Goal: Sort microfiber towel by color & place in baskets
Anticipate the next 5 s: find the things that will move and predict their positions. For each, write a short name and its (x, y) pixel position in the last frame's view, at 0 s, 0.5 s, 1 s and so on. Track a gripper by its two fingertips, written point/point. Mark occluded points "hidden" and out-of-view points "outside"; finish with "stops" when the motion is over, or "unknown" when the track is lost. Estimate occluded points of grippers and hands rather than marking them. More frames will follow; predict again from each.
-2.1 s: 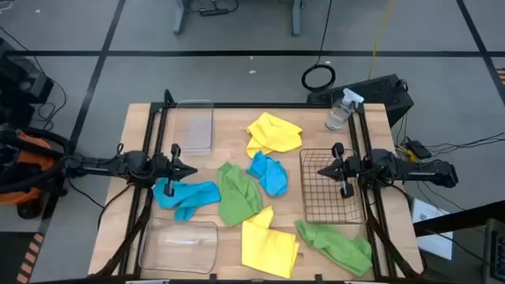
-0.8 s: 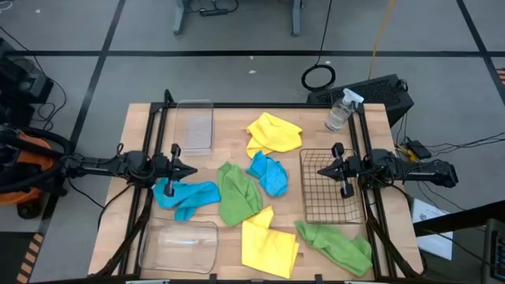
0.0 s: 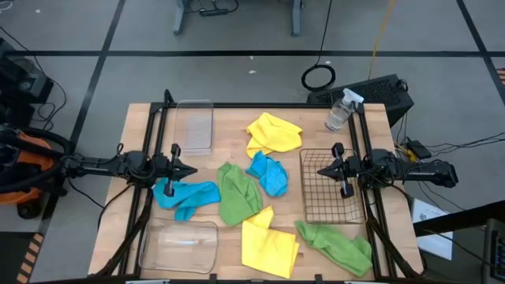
robot's left gripper: (197, 171)/(197, 172) (197, 171)/(197, 172) (197, 171)/(197, 172) (197, 170)/(197, 171) (197, 170)/(197, 171) (197, 170)/(197, 171) (197, 162)/(197, 163) (175, 130)/(175, 131) (173, 127)/(173, 129) (207, 152)/(207, 156) (214, 157)/(214, 160)
robot's right gripper: (318, 172)/(318, 172) (318, 172)/(318, 172) (318, 172)/(318, 172) (332, 157)/(332, 157) (320, 136)/(320, 136) (292, 140)/(292, 140) (283, 150)/(283, 150) (277, 155)/(277, 155) (267, 160)/(267, 160) (266, 163)/(266, 163) (270, 163)/(271, 160)

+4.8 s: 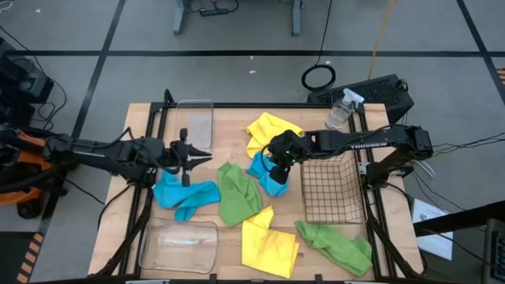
small blue microfiber towel: (268, 174) (268, 174) (268, 174) (268, 174) (270, 174) (267, 175) (260, 169) (249, 175) (244, 169) (243, 168) (244, 165)
robot's left gripper: (212, 155)/(212, 158) (216, 156)/(216, 160) (216, 157)/(216, 160) (216, 157)/(216, 160) (216, 157)/(216, 160) (216, 157)/(216, 160) (229, 163)/(229, 171) (244, 166)/(242, 186) (245, 159)/(246, 178) (245, 169)/(244, 179) (245, 171)/(245, 173)
robot's right gripper: (268, 160)/(268, 160) (268, 171)/(270, 160) (266, 176)/(262, 159) (269, 178)/(264, 164) (269, 175)/(269, 174) (267, 174)/(267, 174) (264, 166)/(264, 165) (250, 170)/(250, 169) (246, 168)/(246, 166) (243, 175)/(244, 173) (251, 177)/(254, 165)

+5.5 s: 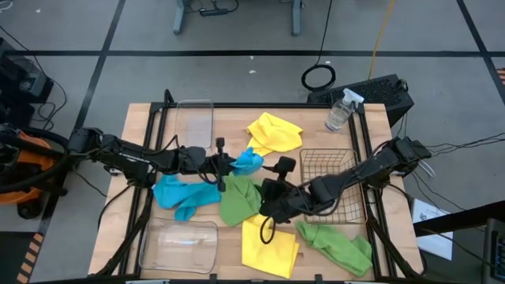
small blue microfiber towel: (245, 163) (242, 166) (239, 169) (237, 171) (236, 171) (235, 171) (238, 171) (240, 175) (235, 172) (212, 147) (206, 131)
robot's left gripper: (245, 163)/(244, 165) (246, 169)/(246, 170) (246, 169)/(246, 173) (242, 168)/(240, 186) (244, 171)/(242, 190) (244, 163)/(244, 176) (244, 168)/(244, 169) (243, 173)/(243, 175) (237, 169)/(237, 171) (206, 136)/(207, 139) (200, 123)/(200, 124)
robot's right gripper: (254, 183)/(262, 166) (248, 175)/(254, 159) (246, 171)/(248, 167) (247, 180)/(248, 177) (247, 177)/(247, 174) (244, 175)/(244, 173) (244, 168)/(244, 165) (245, 178)/(244, 169) (261, 173)/(263, 156) (259, 172)/(263, 155) (239, 170)/(244, 152)

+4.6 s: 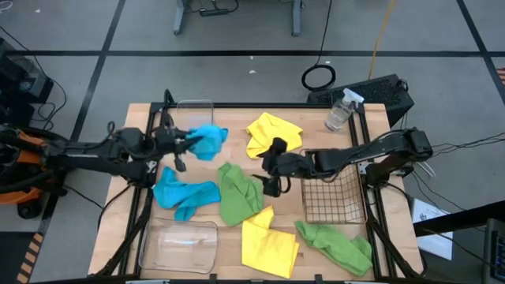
small blue microfiber towel: (207, 141) (206, 129) (208, 121) (203, 121) (199, 122) (198, 123) (197, 125) stops
robot's left gripper: (202, 132)/(202, 135) (202, 120)/(203, 122) (206, 111)/(206, 113) (195, 108)/(196, 109) (200, 115)/(201, 115) (195, 114)/(201, 118) (191, 107)/(198, 112) (196, 113)/(200, 117) (195, 120)/(195, 121) (194, 124)/(194, 124) (185, 125)/(186, 125)
robot's right gripper: (250, 174)/(254, 156) (239, 167)/(244, 150) (241, 166)/(246, 149) (242, 171)/(246, 154) (243, 172)/(247, 155) (244, 168)/(248, 152) (244, 168)/(249, 152) (244, 168)/(249, 152) (243, 171)/(248, 156) stops

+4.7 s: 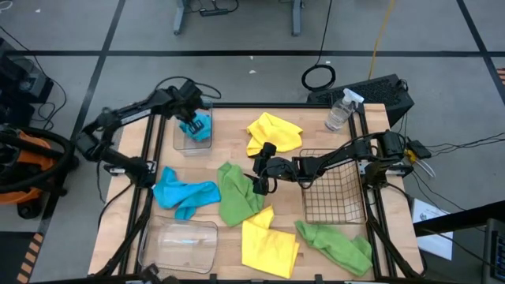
large blue microfiber towel: (185, 194) (185, 194) (185, 194) (185, 194) (185, 195) (190, 192) (200, 186) (214, 178) (222, 175) (221, 177) (219, 179)
robot's left gripper: (190, 115)/(190, 116) (187, 140)/(187, 140) (188, 177)/(188, 177) (189, 178)/(192, 190) (192, 184)/(194, 195) (195, 185)/(195, 186) (211, 170)/(212, 171) (221, 156)/(221, 157) (227, 171)/(227, 172) (228, 175)/(228, 178) (215, 165)/(215, 182)
robot's right gripper: (243, 173)/(247, 157) (244, 174)/(248, 158) (243, 178)/(247, 162) (243, 183)/(246, 167) (242, 183)/(246, 166) (241, 182)/(245, 166) (238, 197)/(239, 179) (230, 196)/(235, 176) (214, 184)/(221, 160) (211, 182)/(217, 162) (217, 175)/(217, 174)

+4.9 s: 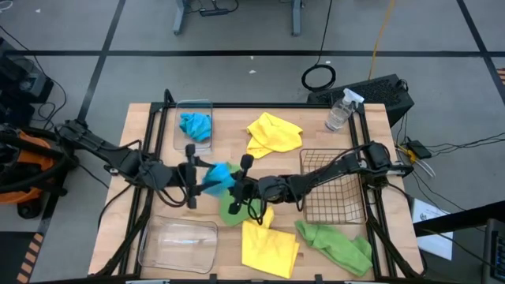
large blue microfiber towel: (219, 179) (219, 179) (220, 182) (224, 193) (225, 191) (226, 191) (222, 178) (208, 153) (196, 130) (192, 119) (195, 127)
robot's left gripper: (219, 167)/(220, 181) (201, 169)/(198, 189) (210, 190)/(208, 207) (216, 190)/(217, 203) (224, 185)/(223, 196) (223, 189)/(223, 190) (219, 180)/(219, 180) (207, 157)/(207, 157) (188, 124)/(188, 124) (186, 109)/(186, 110) (194, 117)/(195, 119)
robot's right gripper: (215, 177)/(216, 175) (221, 175)/(221, 175) (218, 177)/(218, 176) (221, 196)/(221, 196) (221, 200)/(220, 194) (231, 199)/(232, 181) (244, 209)/(245, 192) (243, 200)/(244, 193) (244, 198)/(244, 194) stops

